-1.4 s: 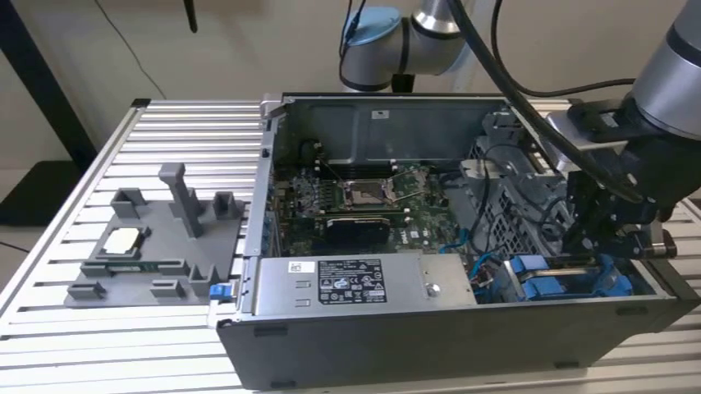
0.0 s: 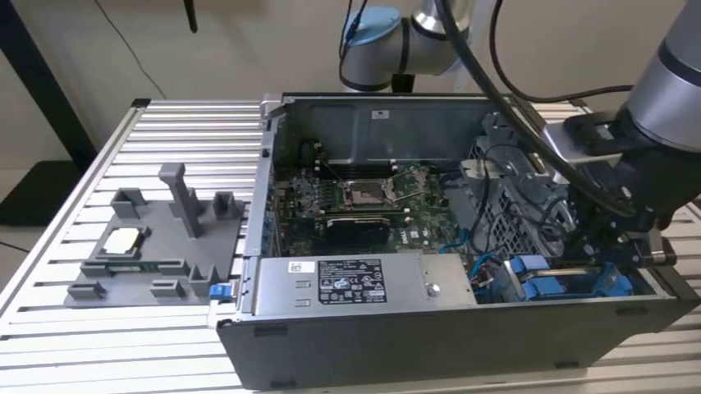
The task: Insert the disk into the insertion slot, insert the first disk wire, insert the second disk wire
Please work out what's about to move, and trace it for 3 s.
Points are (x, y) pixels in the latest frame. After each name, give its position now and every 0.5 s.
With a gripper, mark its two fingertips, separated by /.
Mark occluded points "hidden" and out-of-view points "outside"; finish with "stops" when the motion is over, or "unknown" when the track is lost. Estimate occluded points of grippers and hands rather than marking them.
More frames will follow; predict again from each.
gripper: (577, 249)/(579, 254) (575, 250)/(577, 255) (568, 254)/(571, 259) (572, 242)/(578, 253) (582, 228)/(589, 240) (587, 221)/(594, 233) (588, 221)/(595, 233)

